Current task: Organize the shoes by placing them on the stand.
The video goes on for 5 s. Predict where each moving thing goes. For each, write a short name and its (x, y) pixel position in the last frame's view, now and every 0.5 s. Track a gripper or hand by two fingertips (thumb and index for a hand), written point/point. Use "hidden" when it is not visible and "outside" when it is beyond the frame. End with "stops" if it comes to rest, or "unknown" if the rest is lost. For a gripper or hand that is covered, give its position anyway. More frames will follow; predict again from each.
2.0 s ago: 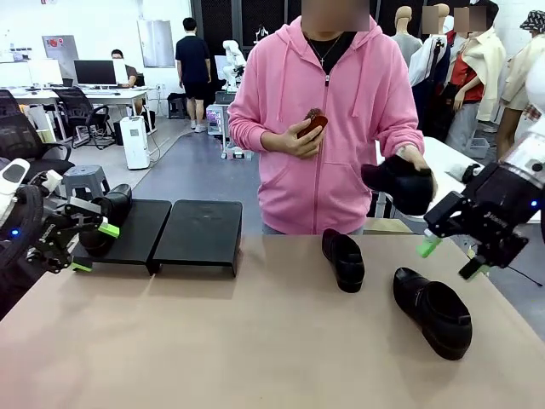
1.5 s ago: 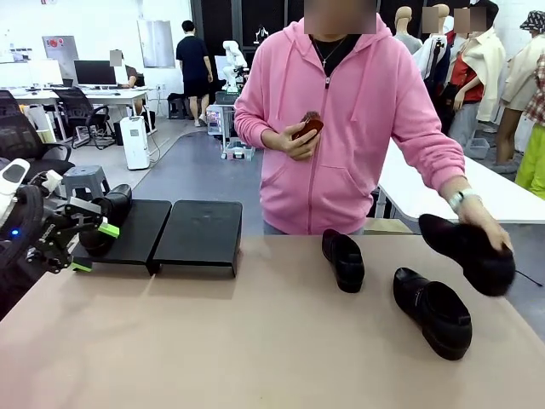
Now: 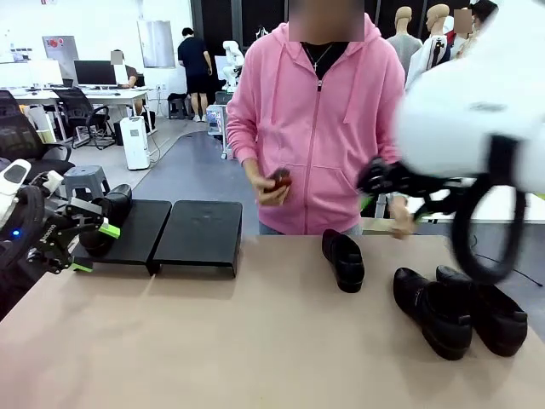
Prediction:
dark brown leather shoe: (343, 260) (343, 260) (343, 260) (343, 260) (343, 260) (343, 260) (343, 260) (353, 251) (360, 250) (354, 272) (314, 298)
hand on the right: (393, 229)/(399, 239) (359, 234)/(364, 244) (339, 237)/(343, 247) outside outside outside outside outside outside outside outside
robot's right gripper: (411, 221)/(362, 205) (371, 234)/(329, 226) (374, 238)/(335, 236) (343, 243)/(309, 243) (346, 257)/(313, 256) (341, 261)/(314, 259) (335, 263)/(323, 263) (338, 254)/(337, 254) (374, 249)/(372, 249) (384, 270)/(383, 270) (297, 294)/(295, 294)

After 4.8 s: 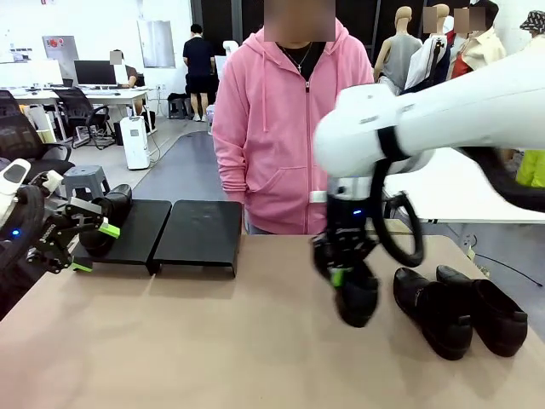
dark brown leather shoe: (350, 285) (279, 315) (279, 329) (275, 333) stops
hand on the right: outside (339, 242)/(344, 253) (342, 244)/(347, 255) (342, 244)/(346, 255) (348, 244)/(352, 255) (355, 245)/(360, 256) (351, 244)/(355, 255) (345, 243)/(349, 254) (347, 244)/(351, 255) (350, 246)/(354, 257) (351, 246)/(356, 257)
robot's right gripper: (343, 282)/(341, 282) (265, 316)/(264, 316) (263, 329)/(262, 329) (266, 329)/(252, 327) (314, 288)/(279, 284) (429, 266)/(401, 250) (482, 283)/(468, 250) stops

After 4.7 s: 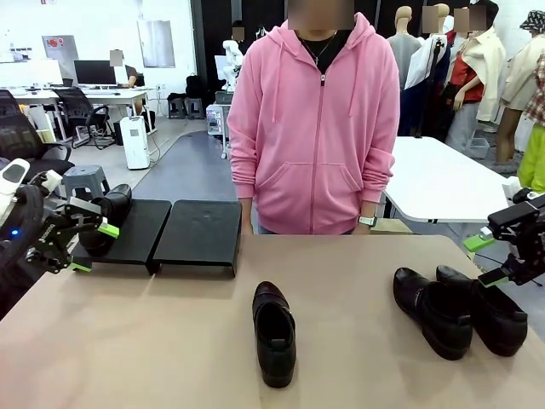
dark brown leather shoe: (274, 334) (274, 334) (274, 334) (274, 334) (274, 334) (274, 334) (274, 334) (272, 336) (272, 328) (180, 291) (88, 253)
robot's left gripper: (116, 234)/(92, 264) (144, 238)/(113, 264) (254, 318)/(210, 337) (267, 322)/(223, 339) (268, 333)/(223, 345) (274, 332)/(232, 339) (268, 338)/(241, 342) (258, 342)/(253, 343) (258, 334)/(256, 334) (189, 290)/(187, 289) (64, 254)/(62, 254)

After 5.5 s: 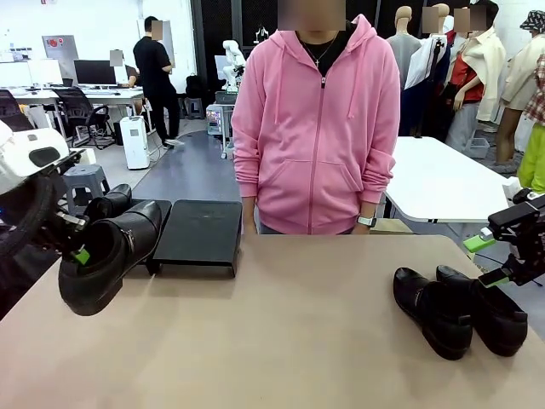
dark brown leather shoe: (108, 256) (131, 218) (148, 189) (141, 193) (139, 205) (138, 216) stops
robot's left gripper: (84, 260)/(82, 260) (104, 218)/(103, 218) (132, 193)/(131, 193) (122, 200)/(121, 200) (123, 214)/(122, 214) (125, 221)/(118, 221) (137, 199)/(113, 197) (126, 205)/(95, 207) (84, 223)/(61, 244) (87, 220)/(69, 243) (85, 218)/(66, 241)

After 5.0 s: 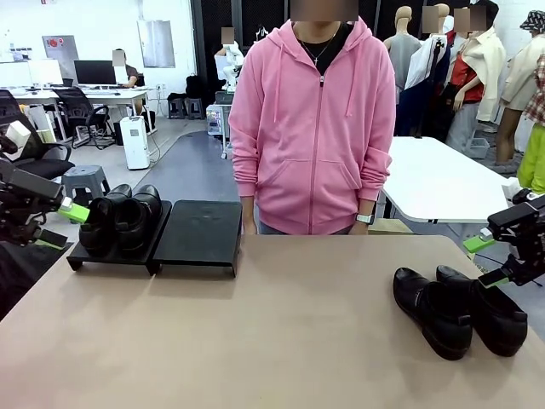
black leather shoe: (434, 313) (434, 313) (434, 313) (434, 313) (434, 313) (434, 313) (434, 313) (434, 313) (428, 312) (427, 307) (429, 273)
robot's right gripper: (481, 282)/(466, 248) (481, 282)/(466, 248) (478, 284)/(458, 255) (490, 279)/(450, 266) (486, 292)/(445, 282) (474, 306)/(434, 296) (471, 314)/(432, 303) (465, 315)/(435, 306) (454, 314)/(444, 311) (449, 307)/(447, 307) (457, 278)/(455, 278)

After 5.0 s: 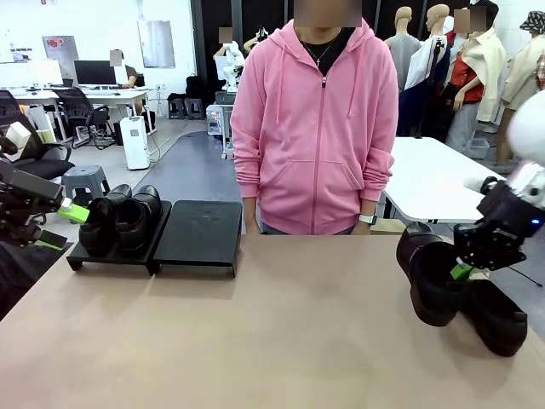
black leather shoe: (429, 273) (424, 283) (353, 316) (251, 357) (235, 350) (238, 332) (242, 338) (245, 344) stops
robot's right gripper: (457, 278)/(455, 278) (460, 287)/(459, 286) (359, 308)/(357, 308) (272, 368)/(270, 368) (245, 345)/(244, 345) (256, 339)/(254, 338) (259, 345)/(257, 345) (261, 348)/(256, 347) (287, 326)/(263, 317) (429, 295)/(390, 269) outside/(519, 235)

